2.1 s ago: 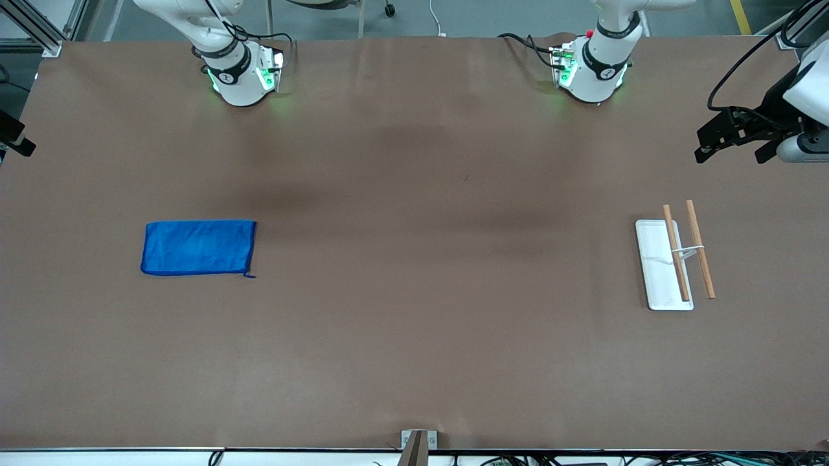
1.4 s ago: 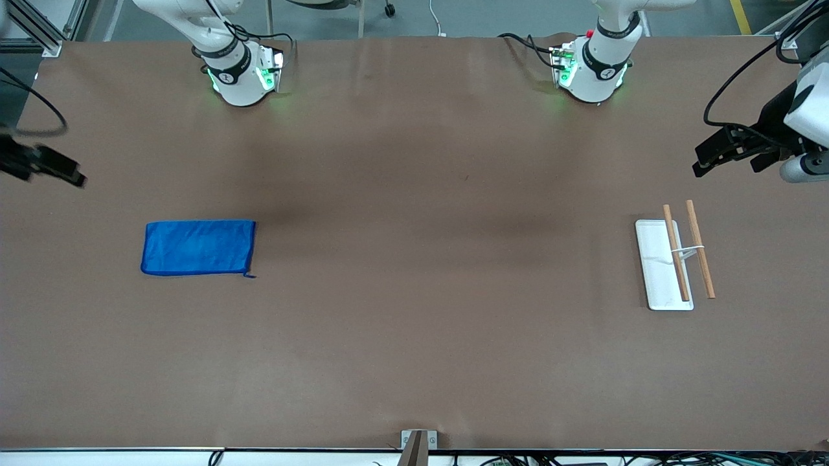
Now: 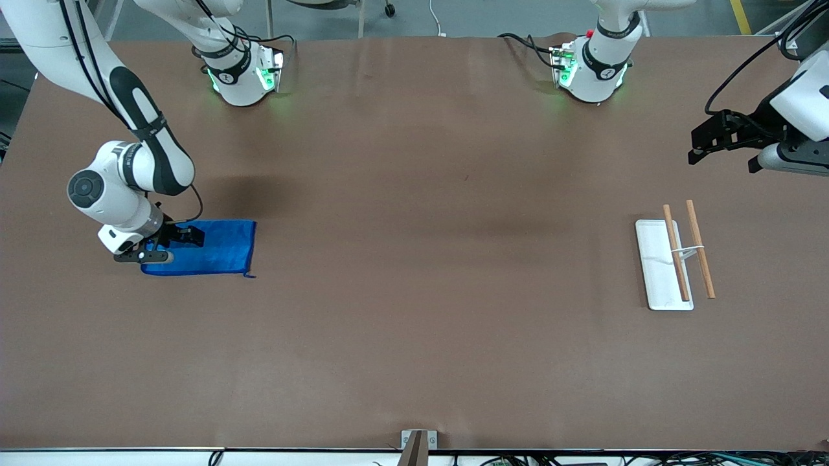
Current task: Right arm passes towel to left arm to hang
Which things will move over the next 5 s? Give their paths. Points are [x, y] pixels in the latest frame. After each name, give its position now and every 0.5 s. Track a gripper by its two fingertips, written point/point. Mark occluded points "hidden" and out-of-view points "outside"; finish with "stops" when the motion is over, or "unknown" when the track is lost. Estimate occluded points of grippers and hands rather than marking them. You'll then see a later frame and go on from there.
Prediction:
blue towel: [198, 247] [199, 247] [201, 247] [186, 244] [222, 241] [319, 226] [387, 208] [430, 191] [473, 174] [480, 169] [486, 166]
robot's left gripper: [692, 160]/[747, 168] [690, 161]/[745, 169] [688, 163]/[741, 171] [683, 168]/[735, 176] [683, 168]/[735, 176] [657, 156]/[701, 168] [604, 134]/[625, 155] [576, 129]/[576, 148] [569, 134]/[552, 150] [531, 145]/[515, 157] [513, 158]/[496, 168]
robot's right gripper: [166, 243]/[198, 243] [175, 245]/[196, 245] [184, 243]/[189, 243] [163, 240]/[168, 240] [200, 234]/[205, 234] [311, 220]/[315, 220] [395, 198]/[398, 198] [445, 188]/[447, 189] [469, 171]/[470, 171] [473, 172]/[474, 172] [483, 163]/[484, 163]

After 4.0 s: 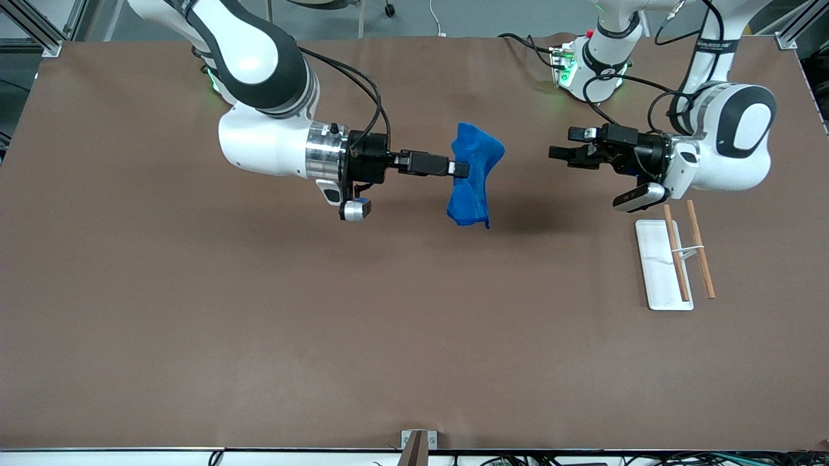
blue towel: [474, 173] [480, 169] [486, 166] [485, 167] [485, 168] [485, 174] [487, 183] [496, 222] [517, 229] [589, 232] [677, 238]
robot's left gripper: [569, 134]/[551, 150] [530, 145]/[514, 157] [513, 159]/[496, 169] [512, 167]/[491, 178] [506, 174]/[486, 184] [497, 186]/[487, 191] [496, 200]/[496, 201] [497, 204]/[496, 204] [532, 211]/[532, 212] [616, 221]/[616, 221] [709, 230]/[709, 230]
robot's right gripper: [470, 171]/[471, 171] [473, 172]/[474, 172] [483, 163]/[484, 163] [483, 164]/[484, 164] [482, 164]/[483, 164] [482, 165]/[483, 165] [480, 167]/[481, 167] [436, 201]/[448, 199] [352, 242]/[374, 235] [252, 250]/[283, 246] [125, 234]/[164, 239]

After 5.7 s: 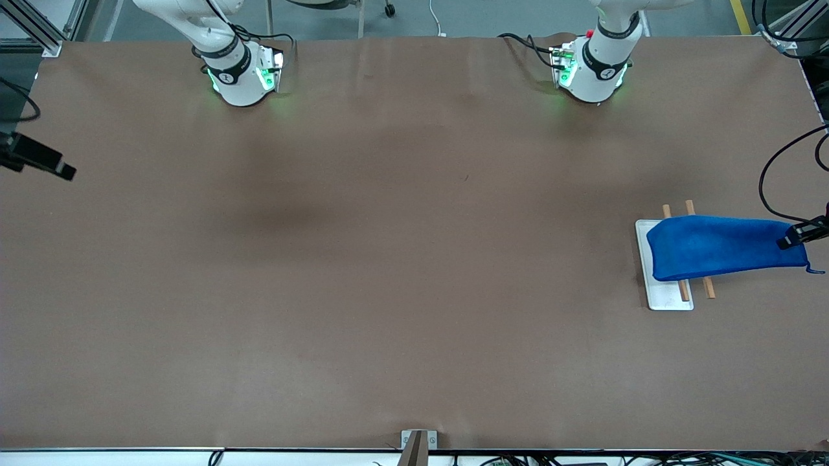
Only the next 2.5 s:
blue towel: [720, 246] [685, 247] [676, 247] stops
robot's left gripper: [780, 246]/[781, 246] [765, 254]/[783, 249] [766, 252]/[806, 249] [723, 220]/[771, 221] [745, 171]/[804, 173] [729, 162]/[787, 162]
robot's right gripper: [25, 166]/[72, 174] outside/[46, 153] outside/[40, 154] outside/[34, 155] outside/[30, 158] outside/[28, 163]

